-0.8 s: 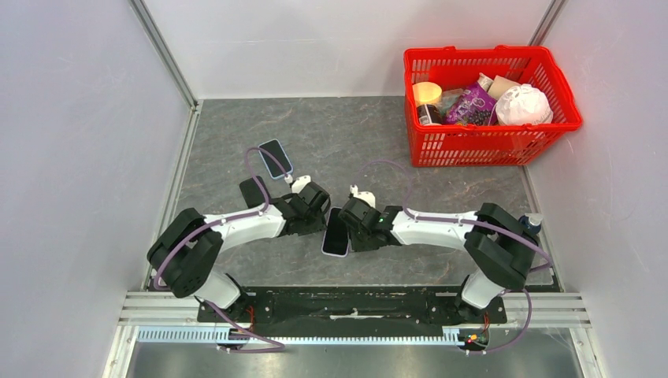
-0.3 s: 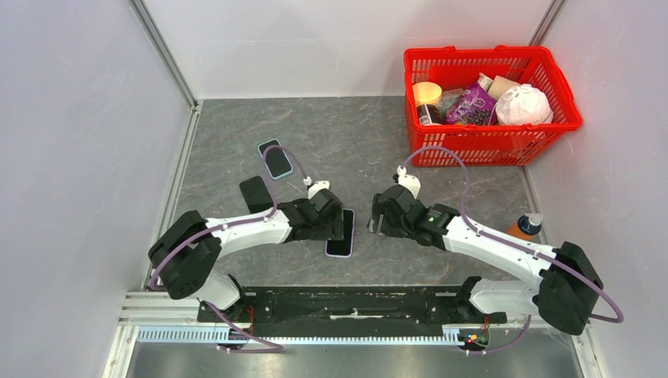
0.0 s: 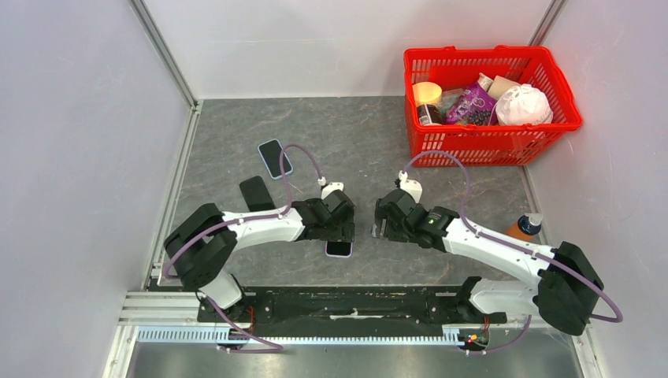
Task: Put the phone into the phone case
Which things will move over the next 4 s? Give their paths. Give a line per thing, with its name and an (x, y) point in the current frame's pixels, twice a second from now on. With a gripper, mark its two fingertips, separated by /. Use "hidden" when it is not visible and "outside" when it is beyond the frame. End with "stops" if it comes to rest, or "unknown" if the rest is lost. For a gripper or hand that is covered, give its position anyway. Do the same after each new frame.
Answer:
phone in lavender case: (339, 233) (341, 232) (342, 232) (333, 193) (319, 161) (311, 154) stops
robot's left gripper: (326, 234)/(351, 236) (331, 232)/(357, 237) (333, 230)/(355, 234) (324, 194)/(345, 191) (309, 160)/(328, 153) (300, 157)/(319, 152) (297, 157)/(319, 152) (294, 151)/(318, 146) (306, 180)/(332, 178)

